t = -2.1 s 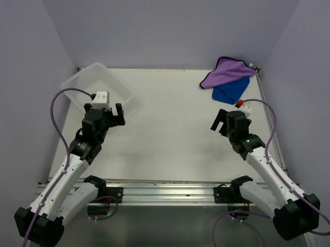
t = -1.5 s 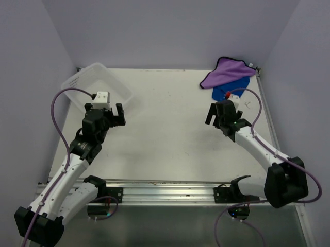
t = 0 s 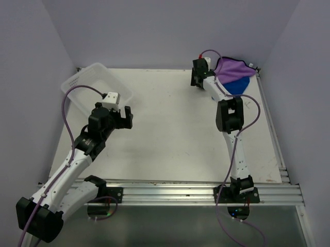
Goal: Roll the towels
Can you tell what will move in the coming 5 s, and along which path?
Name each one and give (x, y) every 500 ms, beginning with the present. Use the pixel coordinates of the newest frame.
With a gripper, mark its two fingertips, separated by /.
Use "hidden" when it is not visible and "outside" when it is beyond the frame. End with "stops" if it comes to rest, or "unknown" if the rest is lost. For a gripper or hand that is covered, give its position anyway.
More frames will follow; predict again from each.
purple and gray towel: (227, 72) (227, 72) (226, 72) (208, 75) (167, 88) (181, 145) (185, 152) (187, 152) (189, 152) (189, 152) (185, 149)
robot's left gripper: (114, 112)/(132, 115) (115, 112)/(133, 115) (116, 112)/(134, 115) (113, 110)/(131, 113) (107, 108)/(127, 110) (119, 112)/(137, 114) (135, 127)/(149, 129) (152, 141)/(166, 145) (155, 142)/(169, 147) (152, 138)/(168, 142) (146, 132)/(162, 136)
robot's right gripper: (197, 84)/(207, 85) (201, 85)/(206, 85) (205, 85)/(205, 85) (184, 68)/(184, 68) (203, 71)/(203, 71) (209, 145)/(209, 145) (218, 143)/(218, 143) (218, 147)/(227, 150) (212, 137)/(218, 138) (189, 131)/(189, 131) (180, 131)/(180, 131)

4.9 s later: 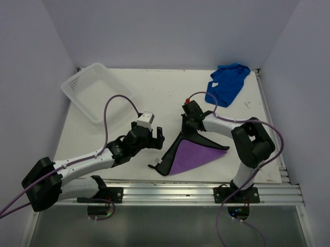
purple and gray towel: (189, 152) (176, 138) (170, 134) (168, 134) (168, 134) (168, 135) (169, 135) (169, 137) (177, 138) (184, 142) (185, 142)
robot's left gripper: (147, 134)/(164, 138) (140, 132)/(157, 136) (137, 134)/(154, 137) (136, 134)/(153, 137) (134, 138)/(151, 140) (135, 140)/(151, 143) (135, 140)/(151, 142) (135, 144)/(151, 146) (136, 146)/(152, 148) (138, 145)/(154, 147) (144, 121)/(160, 123)
robot's right gripper: (182, 133)/(182, 133) (166, 122)/(166, 122) (153, 119)/(158, 119) (161, 120)/(165, 119) (157, 130)/(161, 129) (160, 130)/(161, 130) (163, 130)/(163, 130) (186, 142)/(186, 142) (201, 148)/(201, 148) (206, 155)/(218, 159) (211, 141)/(221, 145)

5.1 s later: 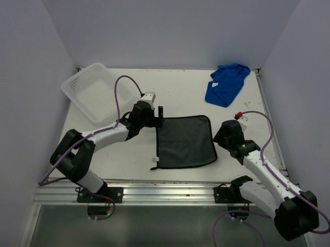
purple and gray towel: (185, 143) (185, 143) (185, 143) (185, 143) (185, 143) (183, 142) (174, 139) (171, 136) (173, 142) (171, 142) (169, 139)
robot's left gripper: (148, 118)/(163, 120) (151, 120)/(165, 122) (150, 118)/(162, 121) (150, 118)/(159, 120) (155, 119)/(158, 120) (158, 119)/(158, 119) (148, 116)/(148, 116) (142, 113)/(142, 113) (143, 119)/(143, 119) (141, 116)/(141, 116) (141, 114)/(141, 114)
robot's right gripper: (215, 137)/(223, 141) (210, 119)/(214, 122) (206, 115)/(210, 117) (205, 116)/(209, 118) (205, 117)/(209, 118) (205, 118)/(207, 119) (194, 112)/(194, 112) (195, 114)/(195, 114) (198, 117)/(198, 117) (199, 119)/(199, 119) (196, 118)/(196, 118)

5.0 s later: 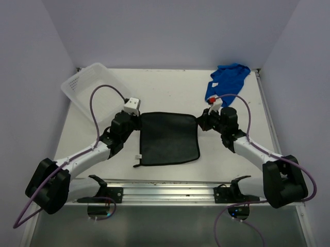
purple and gray towel: (169, 139) (169, 144) (170, 147) (170, 150) (170, 151) stops
robot's left gripper: (141, 115)/(141, 115) (138, 123)/(138, 123) (141, 131)/(141, 131) (139, 135)/(139, 135) (139, 140)/(139, 140) (139, 144)/(139, 144) (139, 147)/(139, 147) (139, 147)/(140, 148) (137, 146)/(142, 147) (139, 141)/(145, 142) (149, 140)/(149, 140)
robot's right gripper: (196, 119)/(196, 119) (196, 125)/(196, 125) (198, 130)/(198, 130) (200, 136)/(200, 136) (201, 141)/(201, 141) (201, 147)/(201, 147) (200, 152)/(200, 152) (200, 153)/(201, 153) (197, 151)/(203, 151) (200, 145)/(202, 145) (196, 139)/(196, 139)

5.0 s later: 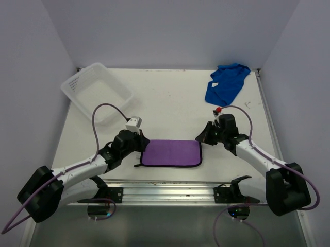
purple and gray towel: (171, 153) (171, 152) (171, 151) (171, 151) (171, 151) (171, 151) (171, 151) (172, 151) (180, 145) (177, 145) (172, 147)
robot's left gripper: (149, 140)/(149, 140) (148, 144)/(148, 144) (147, 143)/(147, 143) (147, 141)/(147, 141) (142, 134)/(149, 134) (133, 131)/(150, 131) (129, 129)/(147, 129) (129, 132)/(146, 132) (132, 136)/(148, 136) (135, 143)/(145, 143) (143, 146)/(145, 146)
robot's right gripper: (196, 139)/(196, 139) (197, 142)/(197, 142) (196, 140)/(196, 140) (196, 126)/(201, 127) (200, 150)/(206, 152) (199, 155)/(204, 158) (198, 155)/(201, 156) (201, 151)/(201, 151) (208, 140)/(208, 140) (199, 138)/(199, 138) (183, 140)/(183, 140)

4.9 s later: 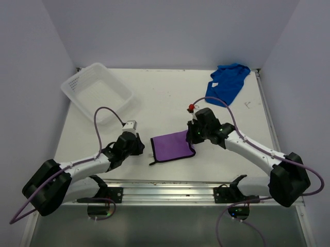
purple and gray towel: (172, 147) (170, 148) (167, 148) (165, 149) stops
robot's left gripper: (142, 145)/(144, 145) (146, 146)/(147, 146) (147, 146)/(148, 146) (147, 145)/(148, 145) (146, 145)/(148, 145) (146, 146)/(147, 146) (145, 145)/(147, 145) (144, 138)/(146, 138) (156, 136)/(156, 136) (153, 144)/(153, 144) (150, 143)/(150, 143)
robot's right gripper: (187, 140)/(187, 140) (170, 144)/(170, 144) (161, 147)/(161, 147) (157, 151)/(157, 151) (154, 152)/(154, 152) (152, 154)/(154, 152) (150, 151)/(154, 149) (172, 137)/(173, 137) (168, 136)/(169, 135) (168, 137)/(168, 137) (167, 135)/(169, 135)

